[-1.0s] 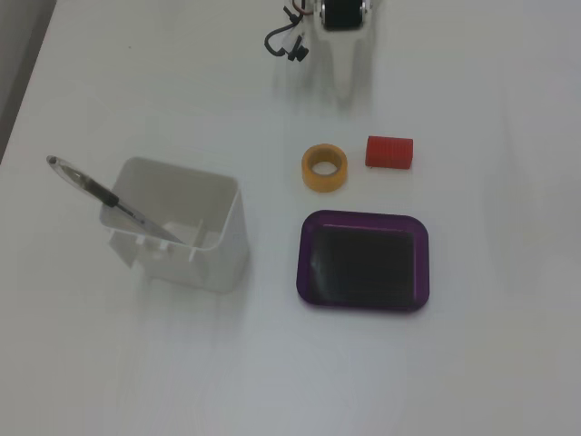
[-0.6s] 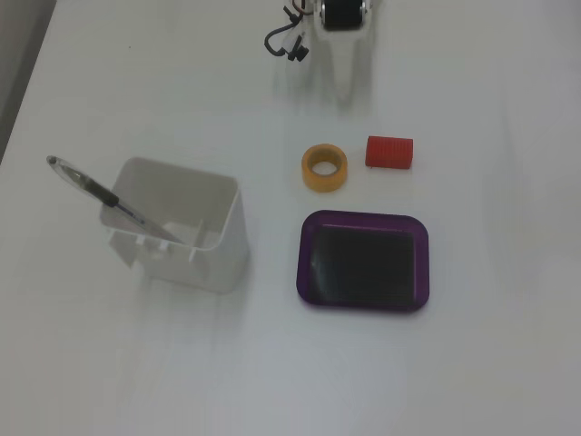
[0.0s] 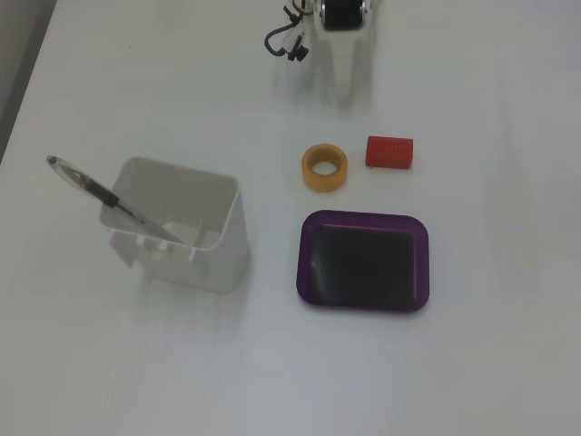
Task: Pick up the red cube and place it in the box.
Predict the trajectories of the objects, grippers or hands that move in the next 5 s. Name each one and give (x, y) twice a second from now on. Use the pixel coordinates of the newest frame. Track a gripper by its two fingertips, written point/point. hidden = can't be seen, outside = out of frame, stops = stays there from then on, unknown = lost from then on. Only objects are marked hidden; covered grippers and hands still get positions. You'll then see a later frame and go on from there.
red block: (389, 153) (389, 153) (389, 153) (389, 153) (389, 153) (390, 150) (401, 140) (431, 153) (410, 243) (398, 255) (386, 267)
gripper: (343, 92)/(343, 92) (344, 95)/(344, 95) (347, 78)/(347, 78) (425, 101)/(424, 121) (406, 119)/(400, 146) (397, 134)/(391, 160) (400, 138)/(399, 144) (436, 143)/(437, 147) (414, 237)/(415, 242) (389, 254)/(389, 260) (387, 241)/(388, 260)

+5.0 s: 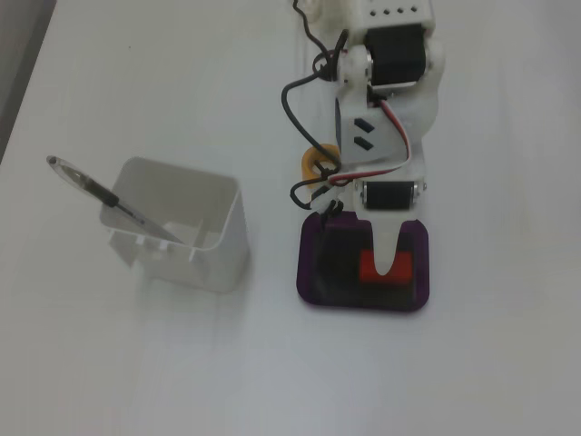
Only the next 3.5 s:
gripper: (387, 241)/(388, 260) (423, 79)/(428, 90) (387, 32)/(390, 45) (371, 86)/(373, 95) (368, 101)/(369, 108) (365, 96)/(366, 96) stops

